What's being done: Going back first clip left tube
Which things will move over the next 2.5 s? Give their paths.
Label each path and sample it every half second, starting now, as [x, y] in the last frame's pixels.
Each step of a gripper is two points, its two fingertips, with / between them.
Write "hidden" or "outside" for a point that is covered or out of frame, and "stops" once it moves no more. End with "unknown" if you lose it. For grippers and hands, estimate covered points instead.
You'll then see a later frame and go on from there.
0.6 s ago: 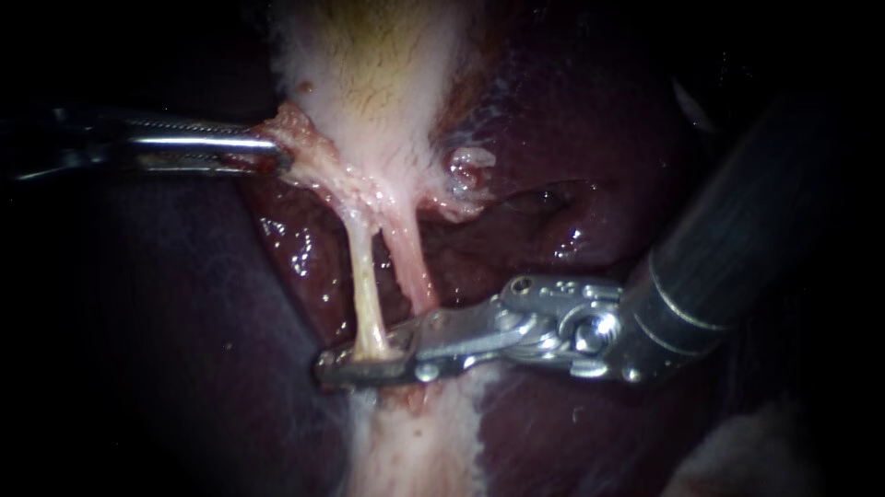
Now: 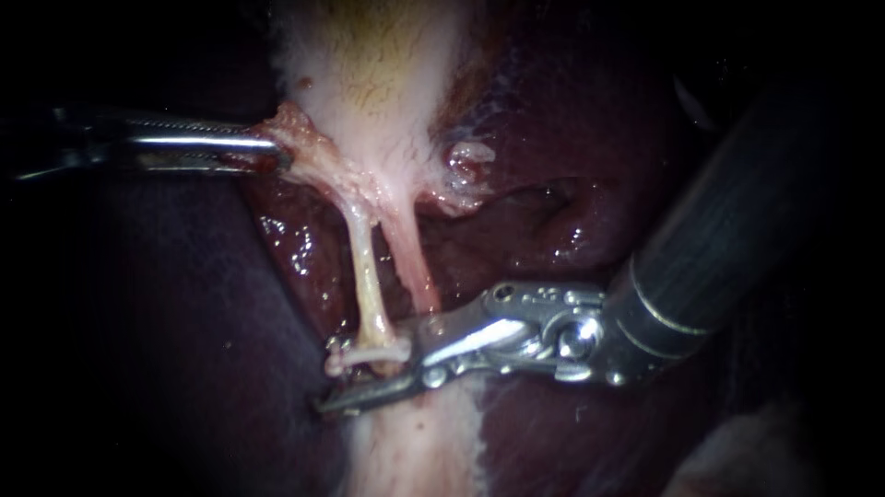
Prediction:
white surgical clip: [368, 356] [378, 323] [378, 324] [378, 324] [380, 324] [393, 330]
yellowish tube (cystic duct): [368, 287] [372, 273] [373, 273] [373, 273] [376, 273] [400, 282]
left gripper: [285, 148]/[282, 167] [283, 146]/[281, 166] [283, 146]/[281, 166] [283, 146]/[281, 166] [289, 146]/[286, 166] [336, 164]/[332, 182]
right gripper: [336, 345]/[317, 409] [351, 275]/[340, 351] [430, 273]/[430, 355] [516, 233]/[517, 319] [523, 229]/[524, 318] [523, 231]/[526, 319]

